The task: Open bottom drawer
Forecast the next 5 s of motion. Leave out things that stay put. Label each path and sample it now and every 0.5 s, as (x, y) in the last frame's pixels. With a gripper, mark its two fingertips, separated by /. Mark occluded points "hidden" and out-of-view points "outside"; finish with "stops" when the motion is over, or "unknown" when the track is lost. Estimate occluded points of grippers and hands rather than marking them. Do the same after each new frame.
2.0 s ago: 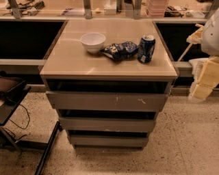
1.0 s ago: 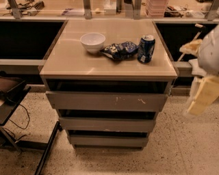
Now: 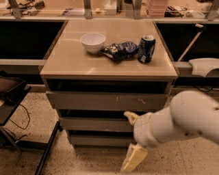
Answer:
white robot gripper with yellow fingers: (125, 113)/(124, 170) (124, 146)/(125, 174) (127, 154)/(127, 174) (126, 153)/(126, 174) (125, 149)/(123, 174) (127, 145)/(122, 174) (137, 143)/(129, 174) (134, 139)/(125, 170) (133, 138)/(124, 169) (129, 137)/(119, 164) (133, 133)/(121, 158)

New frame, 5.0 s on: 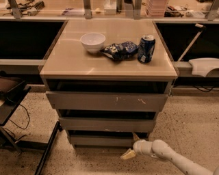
white robot gripper with yellow fingers: (133, 133)/(121, 158) (132, 133)/(121, 158) (133, 132)/(120, 156) (131, 132)/(117, 153) (131, 132)/(117, 150) (130, 133)/(119, 146) (125, 135)/(120, 143) (124, 136)/(120, 144) (124, 137)/(120, 145) (123, 138)/(119, 146) (123, 140)/(119, 148)

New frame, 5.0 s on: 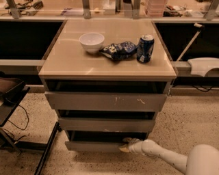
gray drawer: (107, 142) (107, 142) (107, 143) (107, 144) (107, 145) (106, 146) (106, 146) (106, 147) (106, 148) (106, 149) (106, 150)
white robot gripper with yellow fingers: (123, 140)/(119, 148) (124, 140)/(120, 148) (124, 143)/(120, 150) (124, 145)/(121, 152) (125, 147)/(121, 154) (126, 149)/(122, 156) (126, 151)/(122, 158) (127, 152)/(123, 159) (127, 154)/(123, 162) (128, 157)/(124, 164) (129, 159)/(125, 166)

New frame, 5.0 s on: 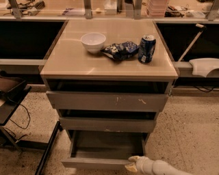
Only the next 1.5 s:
white robot gripper with yellow fingers: (129, 159)/(125, 166) (129, 161)/(126, 168) (130, 164)/(126, 172) (130, 165)/(126, 173)

